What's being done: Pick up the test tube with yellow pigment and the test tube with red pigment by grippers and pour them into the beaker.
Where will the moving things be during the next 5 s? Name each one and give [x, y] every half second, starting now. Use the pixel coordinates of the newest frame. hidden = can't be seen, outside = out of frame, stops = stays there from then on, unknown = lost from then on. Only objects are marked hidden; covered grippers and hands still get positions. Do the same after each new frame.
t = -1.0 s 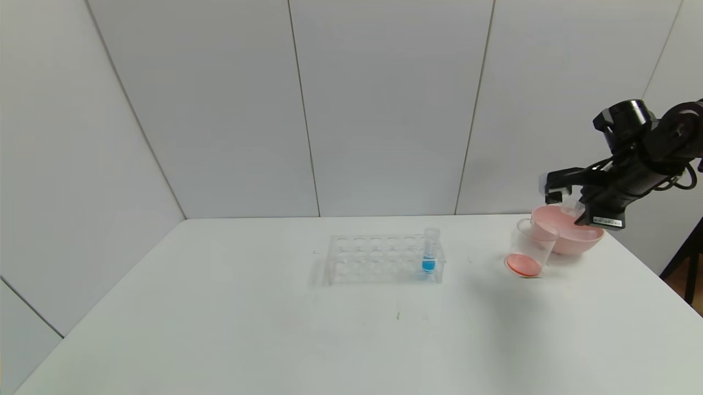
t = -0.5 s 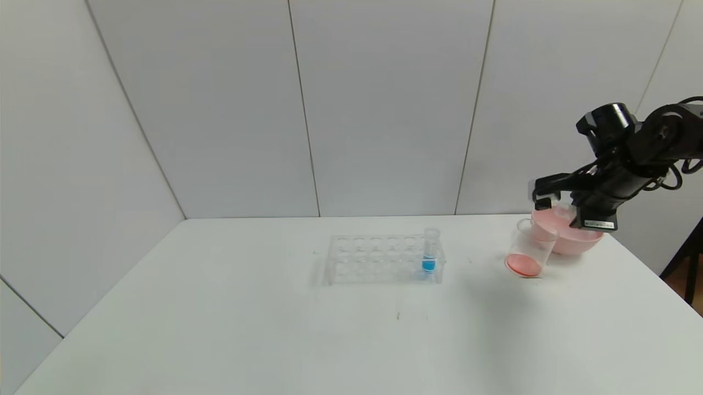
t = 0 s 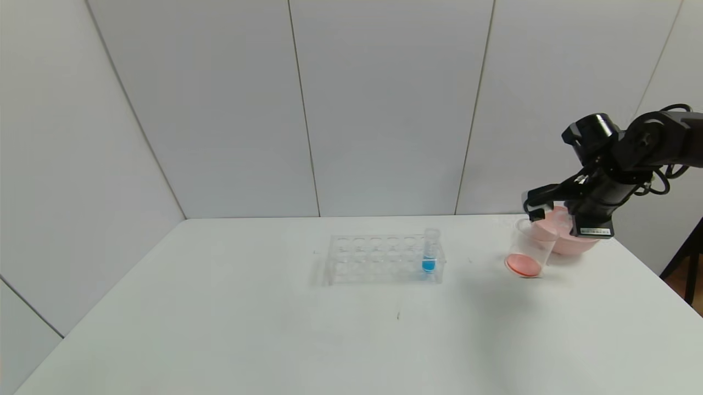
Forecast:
clear test tube for yellow pigment: [582, 223] [585, 225] [587, 226] [589, 225] [589, 221] [590, 218] [591, 215] [582, 220] [583, 222] [609, 208] [609, 179]
robot's right gripper: [576, 223] [575, 226] [582, 225] [582, 223] [580, 218] [578, 215] [579, 215] [573, 217] [568, 222] [611, 199] [616, 172]

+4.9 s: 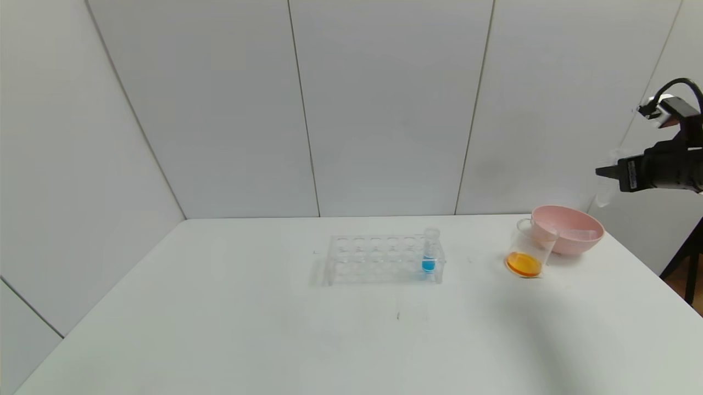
clear test tube for yellow pigment: [611, 178] [598, 189] [586, 200] [577, 209] [574, 213] [574, 224] stops
robot's right gripper: [616, 172] [619, 163] [596, 193] [586, 204] [586, 203] [585, 205] [588, 201] [582, 185] [631, 191] outside outside

